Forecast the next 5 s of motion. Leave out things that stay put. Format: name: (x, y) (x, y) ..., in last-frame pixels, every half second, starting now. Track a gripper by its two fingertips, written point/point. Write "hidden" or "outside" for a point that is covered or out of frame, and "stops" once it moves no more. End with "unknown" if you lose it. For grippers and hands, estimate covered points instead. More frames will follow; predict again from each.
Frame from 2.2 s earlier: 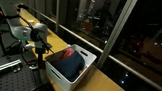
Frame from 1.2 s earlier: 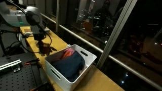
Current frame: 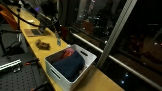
red plush radish with green leaves: (65, 33) (70, 47) (75, 61) (78, 71) stops
gripper: (62, 36)/(62, 36) (74, 33)/(72, 33) (74, 26)/(70, 25) (69, 26)/(64, 25) (72, 32)/(67, 30) (74, 40)/(69, 38) (74, 43)/(69, 41) (74, 45)/(69, 43) (72, 47)/(67, 44) (71, 49)/(67, 47) (68, 46)/(67, 45)

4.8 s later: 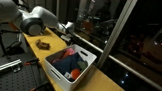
white sock: (69, 47) (67, 42) (68, 39) (68, 39) (67, 38) (68, 44) (71, 52) (70, 70) (70, 72) stops
gripper: (69, 48)/(67, 47) (67, 42)/(66, 42) (69, 39)/(68, 39) (67, 39)/(67, 39) (66, 38)/(66, 38) (67, 37)/(66, 37) (74, 34)/(73, 34) (75, 23)/(71, 23) (61, 25)/(57, 22) (53, 35)/(49, 32) (49, 39)/(45, 36)

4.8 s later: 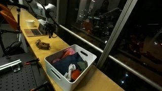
brown plush animal: (42, 45) (42, 45) (42, 45) (42, 45) (42, 45) (44, 45) (49, 42) (55, 37) (66, 35) (69, 49) (68, 56)
gripper: (50, 38)/(46, 35) (48, 40)/(45, 37) (47, 41)/(44, 38) (45, 45)/(42, 41) (44, 47)/(42, 44) (45, 46)/(44, 45) (51, 42)/(51, 42) (58, 36)/(58, 36) (71, 33)/(70, 33) (77, 37)/(75, 36) (79, 38)/(75, 34)

